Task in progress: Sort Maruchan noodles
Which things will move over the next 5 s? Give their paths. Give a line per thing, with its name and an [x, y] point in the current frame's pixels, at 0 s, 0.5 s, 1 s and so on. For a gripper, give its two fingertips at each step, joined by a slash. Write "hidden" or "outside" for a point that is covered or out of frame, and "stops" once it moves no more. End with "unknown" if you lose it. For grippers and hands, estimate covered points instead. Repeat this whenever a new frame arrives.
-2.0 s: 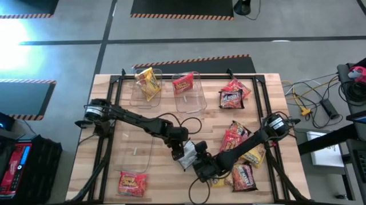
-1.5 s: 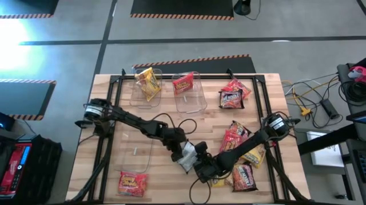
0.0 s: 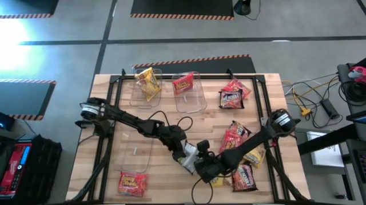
silver and black noodle packet: [189, 158] [189, 156] [189, 154] [189, 154] [190, 153] [191, 152] stops
robot's left gripper: [184, 154]/[185, 156] [182, 149]/[183, 151] [178, 147]/[179, 149] [174, 142]/[175, 144] [174, 139]/[175, 142] [179, 142]/[180, 145] [182, 142]/[185, 148] [185, 143]/[188, 149] [188, 146]/[192, 150] stops
robot's right gripper: [197, 159]/[196, 156] [199, 166]/[199, 161] [198, 167]/[197, 163] [193, 164]/[193, 163] [197, 157]/[197, 157] [200, 154]/[200, 154] [200, 154]/[200, 154] stops

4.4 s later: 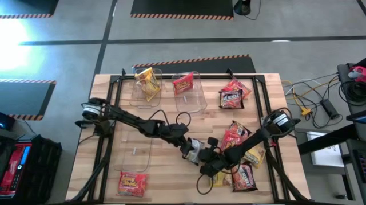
silver and black noodle packet: [193, 151] [194, 151] [193, 152] [189, 147] [182, 136] [171, 135] [158, 138] [141, 130] [132, 136] [130, 137] [134, 135]
robot's left gripper: [190, 146]/[194, 150] [190, 147]/[194, 151] [191, 149]/[192, 151] [188, 143]/[190, 146] [180, 132]/[181, 135] [166, 138]/[168, 141] [152, 138]/[154, 141] [137, 127]/[139, 129] [130, 133]/[133, 134] [126, 133]/[129, 133] [127, 133]/[131, 132]
robot's right gripper: [198, 152]/[198, 152] [198, 152]/[198, 152] [198, 154]/[198, 154] [199, 157]/[199, 157] [203, 152]/[203, 152] [218, 131]/[218, 131] [223, 127]/[223, 127] stops

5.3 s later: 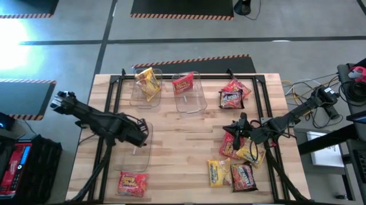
silver and black noodle packet: [136, 134] [140, 134] [141, 129] [141, 129] [141, 130] [142, 130] [142, 129] [143, 129] [143, 129] [143, 129] [141, 136]
clear plastic container: [134, 147] [134, 147] [134, 146] [134, 144] [134, 143] [134, 143] [134, 143] [134, 143] [134, 143] [135, 140] [136, 137]
robot's left gripper: [130, 135]/[134, 133] [133, 135]/[136, 132] [138, 128]/[141, 125] [137, 130]/[140, 127] [136, 131]/[139, 128] [134, 134]/[136, 130] [136, 133]/[138, 129] [136, 130]/[138, 127] [136, 130]/[138, 125] [134, 127]/[140, 117] [133, 129]/[142, 120]

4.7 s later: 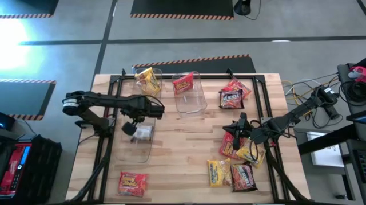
robot's left gripper: [133, 126]/[141, 116] [135, 135]/[145, 127] [153, 135]/[162, 131] [157, 133]/[167, 136] [160, 134]/[167, 142] [162, 139]/[166, 145] [177, 161]/[179, 168] [176, 153]/[179, 160] [184, 145]/[185, 151] [189, 143]/[188, 148] [188, 140]/[188, 144]

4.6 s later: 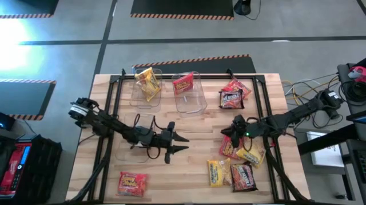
red noodle packet: [232, 145] [232, 145] [232, 145] [232, 145] [232, 145] [230, 147] [225, 150] [225, 150] [225, 150] [215, 151] [213, 151]
black and red noodle packet: [238, 133] [238, 133] [238, 133] [238, 133] [238, 134] [235, 135] [226, 136] [226, 136] [226, 136] [215, 136] [212, 136]
robot's left gripper: [189, 142]/[189, 147] [188, 139]/[187, 143] [185, 139]/[184, 143] [184, 138]/[183, 142] [184, 139]/[184, 143] [184, 139]/[184, 143] [185, 137]/[184, 141] [189, 139]/[190, 143] [199, 148]/[199, 152] [204, 150]/[205, 154] [205, 152]/[205, 155]
robot's right gripper: [221, 131]/[222, 131] [219, 126]/[221, 123] [215, 116]/[217, 112] [232, 129]/[235, 125] [234, 136]/[236, 131] [230, 139]/[232, 134] [221, 141]/[222, 137] [223, 139]/[227, 136] [230, 148]/[234, 144] [221, 150]/[224, 145] [215, 150]/[218, 145]

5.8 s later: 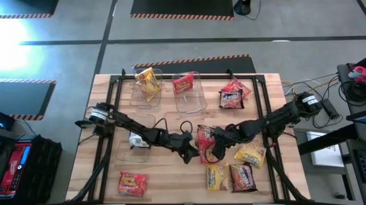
red noodle packet: [209, 150] [209, 150] [208, 149] [206, 149] [205, 148] [203, 148] [201, 148] [200, 148] [198, 142] [196, 114] [193, 86]
black and red noodle packet: [206, 137] [205, 136] [204, 136] [203, 135] [201, 135] [199, 135] [198, 135] [197, 135] stops
robot's left gripper: [198, 152]/[200, 154] [199, 149]/[200, 151] [198, 151]/[200, 152] [196, 150]/[200, 151] [195, 149]/[199, 151] [192, 151]/[197, 153] [195, 143]/[199, 145] [195, 143]/[198, 145] [197, 140]/[199, 142] [198, 119]/[200, 121] [189, 87]/[192, 90]
robot's right gripper: [214, 149]/[217, 144] [213, 147]/[215, 142] [213, 147]/[215, 141] [211, 145]/[213, 139] [210, 147]/[212, 141] [210, 146]/[212, 140] [206, 147]/[208, 142] [204, 147]/[206, 141] [210, 145]/[211, 139] [213, 154]/[214, 147] [213, 154]/[214, 148]

